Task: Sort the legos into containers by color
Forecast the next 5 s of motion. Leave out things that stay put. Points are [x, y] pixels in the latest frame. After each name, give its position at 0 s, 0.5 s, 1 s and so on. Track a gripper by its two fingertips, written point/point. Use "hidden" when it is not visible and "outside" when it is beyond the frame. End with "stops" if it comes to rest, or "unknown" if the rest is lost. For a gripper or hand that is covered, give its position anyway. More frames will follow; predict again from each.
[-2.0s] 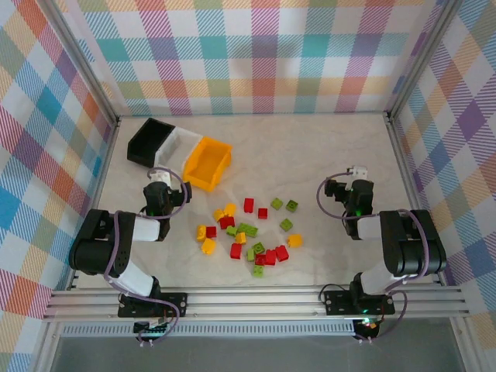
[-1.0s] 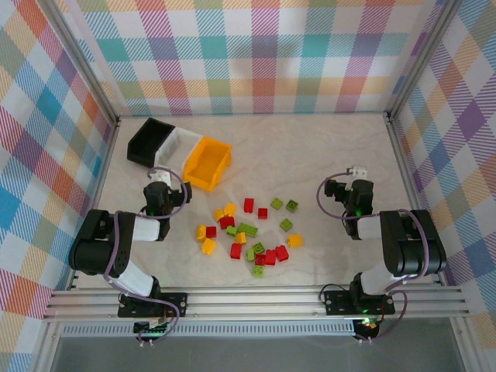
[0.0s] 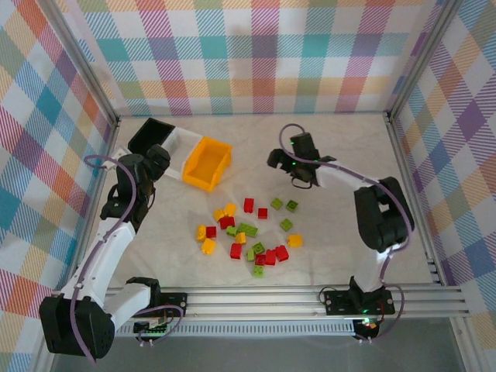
row of joined black, white and yellow bins: [179, 153] [179, 154] [179, 155] [178, 160] [199, 162] [247, 165] [248, 173] stops
robot's left gripper: [139, 172]/[157, 151] [156, 184]/[170, 163] [155, 186]/[170, 165] [155, 189]/[171, 168] [156, 191]/[172, 170] [157, 191]/[173, 171] [159, 193]/[175, 172] [168, 194]/[186, 176] [170, 200]/[189, 182] [172, 204]/[191, 186] [173, 208]/[192, 190]
robot's right gripper: [273, 160]/[295, 170] [219, 156]/[239, 165] [217, 162]/[230, 168] [225, 162]/[230, 164] [249, 156]/[252, 156] [293, 157]/[296, 158] [292, 166]/[299, 167] [289, 158]/[306, 162] [284, 201]/[303, 203] [273, 218]/[293, 218] [276, 221]/[291, 220]

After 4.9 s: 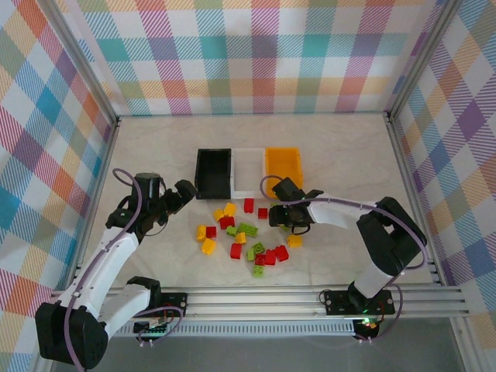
green lego brick: [286, 225] [286, 225] hidden hidden [288, 169] hidden hidden hidden [288, 169] stops
yellow lego brick: [208, 246] [208, 246] [208, 246] [208, 246] [208, 246] hidden hidden hidden hidden [212, 176] [212, 176]
robot's left gripper: [173, 208]/[192, 190] [175, 210]/[194, 192] [176, 210]/[195, 193] [173, 206]/[193, 190] [177, 223]/[198, 209] [193, 250]/[217, 247] [198, 246]/[212, 246] [204, 238]/[213, 238] [207, 174]/[215, 171] [205, 169]/[226, 161] [200, 193]/[226, 185]
robot's right gripper: [275, 220]/[292, 220] [275, 223]/[291, 222] [280, 225]/[289, 224] [280, 167]/[289, 167] [275, 160]/[293, 162] [277, 167]/[297, 170] [278, 168]/[297, 171] [280, 170]/[300, 173] [286, 187]/[305, 190] [288, 203]/[308, 206] [282, 224]/[301, 225]

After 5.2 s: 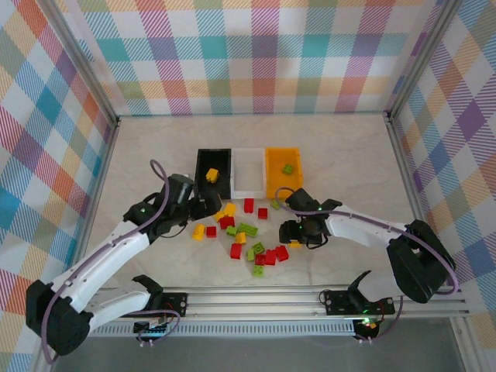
yellow lego brick: [295, 243] hidden hidden hidden [215, 170] [215, 170] [215, 170] [215, 170] hidden hidden [215, 170]
yellow lego brick: [198, 232] [198, 232] [198, 232] [198, 232] [198, 232] [198, 232] [198, 233] [198, 232] hidden hidden [219, 185]
red lego brick: [211, 232] [211, 232] [211, 232] [211, 232] [211, 232] [214, 232] [220, 245] [218, 260] stops
robot's left gripper: [189, 209]/[215, 201] [172, 218]/[200, 208] [164, 227]/[191, 216] [170, 230]/[197, 221] [183, 231]/[207, 224] [184, 231]/[203, 227] [189, 231]/[200, 229] [201, 197]/[210, 195] [205, 171]/[214, 169] [208, 177]/[232, 172] [198, 250]/[222, 249]
robot's right gripper: [285, 238]/[304, 239] [289, 240]/[298, 241] [243, 182]/[252, 181] [205, 162]/[217, 162] [213, 166]/[230, 165] [227, 176]/[245, 175] [234, 172]/[252, 171] [247, 183]/[264, 183] [258, 199]/[276, 199] [270, 217]/[288, 217] [276, 224]/[294, 225]

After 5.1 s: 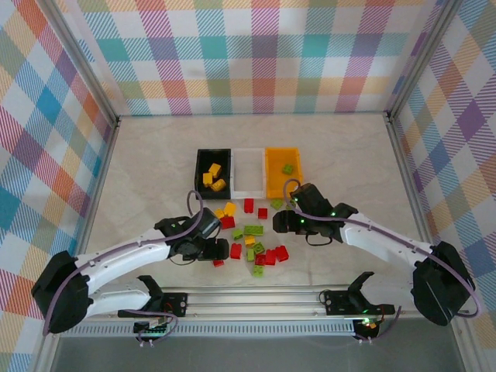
red lego brick: [218, 260] hidden hidden hidden hidden hidden [252, 164] stops
red lego brick: [263, 213] [263, 213] [263, 213] [263, 213] [263, 213] [263, 213] [263, 213] hidden hidden [242, 173] [241, 168]
robot's left gripper: [200, 253]/[223, 253] [209, 260]/[224, 262] [216, 247]/[225, 248] [240, 179]/[249, 179] [241, 163]/[263, 162] [214, 184]/[240, 180] [188, 207]/[215, 200] [181, 210]/[208, 203] [181, 219]/[208, 212] [182, 219]/[209, 212] [180, 223]/[207, 217]
robot's right gripper: [276, 224]/[295, 225] [279, 223]/[298, 224] [280, 223]/[299, 223] [280, 223]/[299, 223] [278, 226]/[297, 227] [259, 215]/[275, 216] [256, 213]/[270, 213] [260, 213]/[268, 213] [242, 177]/[251, 177] [240, 171]/[258, 171] [274, 243]/[292, 240]

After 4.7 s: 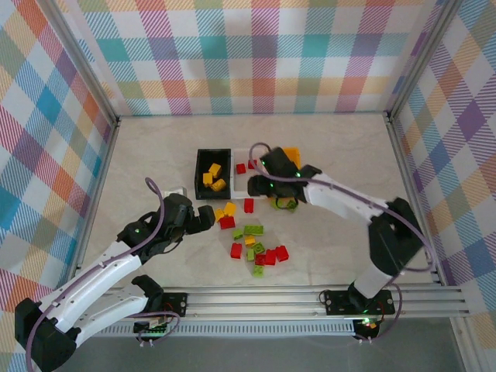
red lego brick: [281, 253] hidden hidden hidden hidden hidden [245, 175] stops
robot's left gripper: [181, 219]/[208, 213] [180, 224]/[207, 217] [180, 225]/[207, 218] [180, 225]/[207, 218] [180, 226]/[207, 218] [181, 226]/[208, 219] [182, 226]/[209, 220] [196, 224]/[223, 223] [221, 246]/[242, 253] [226, 248]/[240, 254] [229, 241]/[237, 244]
robot's right gripper: [252, 188]/[271, 188] [282, 255]/[301, 253] [286, 240]/[303, 240] [280, 233]/[297, 232] [278, 224]/[286, 223] [245, 174]/[252, 174] [241, 168]/[257, 168] [251, 172]/[269, 173] [277, 211]/[295, 211] [281, 207]/[299, 208] [282, 207]/[301, 208]

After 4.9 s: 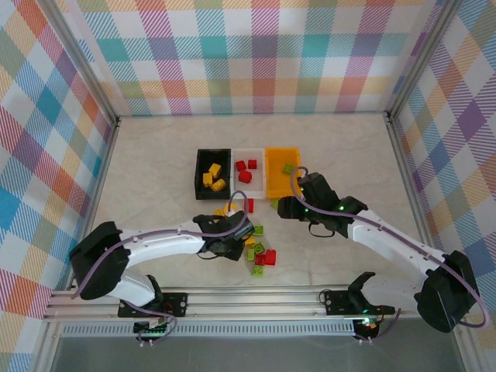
red lego brick: [270, 257] [270, 257] [270, 257] [270, 257] [274, 257] [281, 255] hidden hidden hidden [254, 184] [253, 184]
robot's left gripper: [229, 246]/[237, 249] [237, 175]/[245, 176] [240, 166]/[255, 166] [232, 164]/[260, 165] [194, 214]/[222, 213] [194, 215]/[221, 213] [191, 216]/[218, 214] [186, 222]/[214, 219] [186, 223]/[214, 220] [201, 226]/[226, 225] [213, 219]/[236, 221]
robot's right gripper: [282, 207]/[301, 208] [282, 207]/[301, 208] [285, 214]/[304, 215] [277, 225]/[296, 226] [264, 256]/[283, 252] [274, 251]/[293, 248] [278, 248]/[286, 247] [250, 178]/[258, 177] [238, 169]/[255, 167] [253, 181]/[272, 181] [261, 190]/[280, 190]

